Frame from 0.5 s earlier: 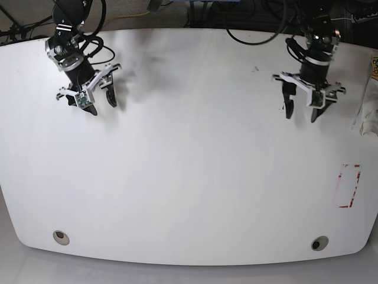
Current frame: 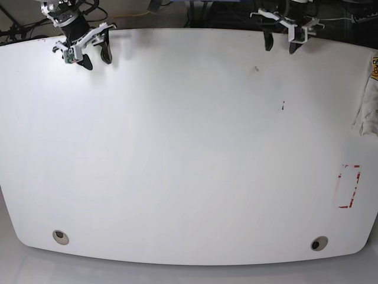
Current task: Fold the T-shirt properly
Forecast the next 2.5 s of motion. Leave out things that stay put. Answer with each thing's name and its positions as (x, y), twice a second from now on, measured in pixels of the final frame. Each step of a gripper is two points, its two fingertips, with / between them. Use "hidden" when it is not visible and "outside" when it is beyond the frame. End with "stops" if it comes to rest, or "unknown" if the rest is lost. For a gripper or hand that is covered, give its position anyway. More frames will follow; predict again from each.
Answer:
robot's left gripper: (292, 50)/(272, 47) (294, 10)/(275, 7) outside outside (273, 10)/(259, 8) (271, 9)/(257, 8)
robot's right gripper: (108, 63)/(92, 68) (115, 14)/(100, 17) outside outside (139, 12)/(126, 11) (143, 14)/(130, 14)

